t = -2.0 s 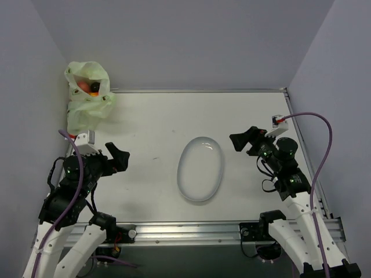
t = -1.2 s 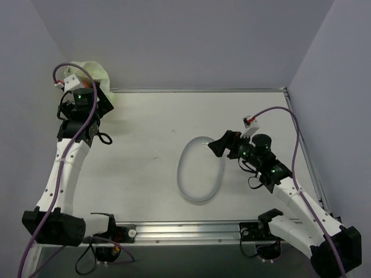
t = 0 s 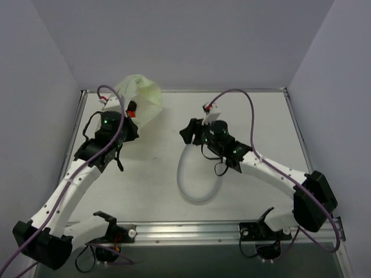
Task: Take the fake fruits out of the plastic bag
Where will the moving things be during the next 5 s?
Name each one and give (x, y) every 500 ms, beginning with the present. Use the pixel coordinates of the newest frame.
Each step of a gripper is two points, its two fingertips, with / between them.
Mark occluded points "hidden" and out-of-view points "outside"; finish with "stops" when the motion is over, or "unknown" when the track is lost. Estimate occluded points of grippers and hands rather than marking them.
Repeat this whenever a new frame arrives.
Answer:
light green plastic bag with avocado print: (133, 107) (138, 138) (137, 142) (137, 142) (138, 142) (139, 142) (140, 141) (139, 141) (139, 141) (141, 142) (148, 142)
pink fake peach: hidden (161, 145) (162, 148) (162, 147) (163, 147) (164, 148) (165, 145) (164, 144) (165, 148) (171, 153) (185, 160)
red fake pear: (131, 114) (152, 141) hidden (152, 143) (151, 145) (150, 148) hidden (150, 146) (148, 146) (146, 145) (151, 145)
dark round fake fruit: (132, 106) hidden hidden (159, 137) (158, 137) (156, 137) hidden hidden hidden (154, 131) (159, 133)
robot's left gripper: (135, 126)/(135, 126) (128, 168)/(128, 168) (134, 175)/(134, 175) (148, 171)/(148, 171) (150, 168)/(150, 168) (154, 169)/(154, 169) (152, 169)/(152, 169) (153, 170)/(153, 170) (148, 170)/(148, 170) (145, 162)/(145, 162) (135, 162)/(135, 162)
robot's right gripper: (180, 133)/(189, 131) (170, 131)/(186, 127) (170, 134)/(183, 129) (162, 155)/(163, 154) (154, 147)/(169, 143) (152, 148)/(161, 146) (155, 135)/(166, 132) (154, 144)/(170, 138) (157, 146)/(169, 142) (164, 156)/(175, 150) (190, 165)/(202, 161)

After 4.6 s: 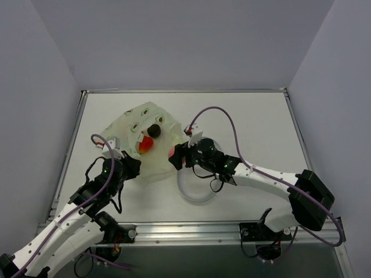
light green plastic bag with avocado print: (143, 141) (149, 142) (154, 143) (153, 143) (149, 139) (140, 136) stops
pink fake peach: (177, 155) (186, 161) (195, 167) (197, 180) (191, 179) (198, 172) (193, 162) (195, 166) (193, 171) (194, 168) (193, 166)
red fake pear: (146, 144) (152, 146) (158, 147) (158, 147) (158, 147) hidden hidden (149, 146) (148, 143) (148, 144) (154, 146)
dark round fake fruit: (154, 131) (161, 134) (167, 137) (166, 135) (165, 133) hidden hidden hidden hidden hidden hidden
robot's left gripper: (140, 161)/(140, 161) (136, 164)/(136, 164) (140, 164)/(140, 164) (141, 161)/(141, 161) (130, 161)/(130, 161) (133, 165)/(133, 165) (135, 166)/(135, 166) (134, 161)/(134, 161) stops
robot's right gripper: (170, 158)/(181, 152) (189, 168)/(201, 164) (190, 170)/(205, 164) (185, 156)/(203, 149) (161, 121)/(161, 121) (169, 124)/(174, 122) (174, 127)/(176, 126) (155, 148)/(158, 147) (138, 140)/(155, 137) (142, 144)/(152, 143) (145, 136)/(156, 134)

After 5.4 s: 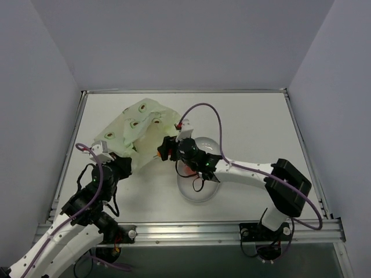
light green plastic bag with avocado print: (137, 134) (139, 136) (138, 139) (138, 140) (139, 139) (131, 143) (135, 149) (138, 151) (135, 149) (132, 153) (134, 153)
red fake pear: (166, 151) (207, 143) (205, 151) (206, 153) stops
green fake lime: (131, 147) (130, 148) (129, 151) (128, 151) (128, 151) (127, 154) hidden hidden hidden (119, 158) (125, 158)
robot's left gripper: (131, 157)/(131, 157) (127, 163)/(127, 163) (123, 169)/(123, 169) (124, 168)/(124, 168) (128, 161)/(128, 161) (125, 167)/(125, 167) (111, 159)/(127, 153) (108, 158)/(123, 149) (97, 163)/(102, 157) (106, 161)/(106, 161) (111, 156)/(111, 156)
robot's right gripper: (160, 147)/(171, 144) (203, 138)/(214, 140) (198, 145)/(214, 147) (173, 145)/(174, 145) (143, 142)/(151, 139) (131, 137)/(148, 133) (132, 147)/(147, 143) (137, 161)/(140, 160) (121, 157)/(134, 147) (116, 168)/(126, 157) (124, 167)/(131, 160)

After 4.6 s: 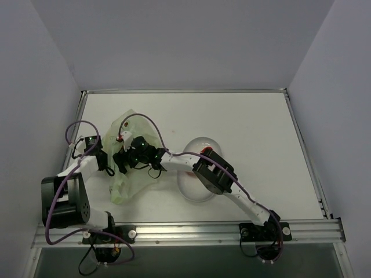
light green plastic bag with avocado print: (131, 155) (135, 152) (140, 150) (143, 151) (143, 152) (143, 152) (143, 152) (143, 151) (140, 149) (134, 146) (134, 146)
green fake lime: (119, 158) (127, 158) (142, 159) (184, 165) (199, 178) (202, 183) stops
robot's left gripper: (108, 160)/(108, 160) (111, 155)/(111, 155) (105, 147)/(110, 140) (100, 148)/(114, 140) (114, 155)/(132, 153) (124, 157)/(140, 157) (123, 157)/(134, 157) (130, 151)/(130, 151) (129, 149)/(129, 149) (129, 148)/(129, 148) (125, 149)/(125, 149)
robot's right gripper: (114, 168)/(125, 156) (130, 167)/(137, 160) (136, 167)/(144, 160) (180, 176)/(189, 171) (199, 187)/(209, 183) (193, 192)/(210, 185) (177, 178)/(187, 173) (145, 162)/(149, 160) (127, 150)/(144, 144) (120, 146)/(123, 144) (137, 152)/(139, 151)

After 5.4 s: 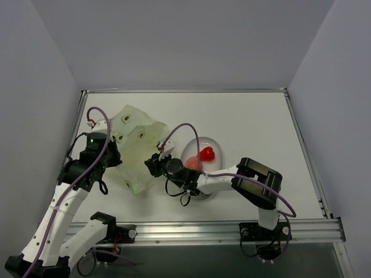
robot's left gripper: (118, 154)/(120, 153) (85, 127)/(102, 118) (90, 148)/(104, 138) (99, 146)/(109, 140) (101, 127)/(101, 127) (107, 120)/(107, 120) (114, 120)/(114, 120) (110, 132)/(127, 127) (127, 168)/(146, 170) (129, 170)/(147, 172) (133, 162)/(133, 162)
robot's right gripper: (145, 161)/(147, 161) (140, 160)/(142, 159) (141, 164)/(144, 163) (140, 165)/(142, 164) (140, 165)/(142, 164) (148, 160)/(150, 159) (152, 159)/(157, 157) (147, 158)/(156, 154) (151, 150)/(159, 147) (152, 148)/(160, 145) (152, 152)/(159, 148)

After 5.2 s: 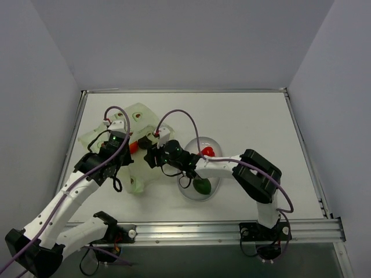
light green plastic bag with avocado print: (129, 145) (129, 145) (131, 145) (132, 146) (130, 150) (125, 152) (125, 153) (129, 151) (133, 150) stops
green fake lime: (202, 185) (202, 185) (202, 185) (202, 185) (202, 185) (202, 185) (202, 185) (202, 185) (202, 185) (201, 185) (191, 187)
orange fake mango: (132, 148) (132, 148) (130, 145) (128, 143) hidden (125, 146) (139, 149) (158, 155) (183, 162) (210, 170) (210, 173)
robot's left gripper: (129, 154)/(129, 154) (135, 153)/(135, 153) (137, 158)/(137, 158) (137, 158)/(137, 158) (133, 161)/(133, 161) (126, 168)/(126, 168) (127, 170)/(127, 170) (135, 166)/(135, 166) (134, 160)/(134, 160) (139, 159)/(139, 159) (139, 163)/(139, 163)
robot's right gripper: (145, 157)/(152, 153) (132, 148)/(147, 140) (135, 142)/(151, 138) (147, 146)/(153, 144) (135, 144)/(147, 139) (119, 154)/(133, 146) (139, 157)/(143, 154) (157, 163)/(162, 161) (193, 168)/(199, 166) (209, 180)/(215, 180) (205, 181)/(221, 180)

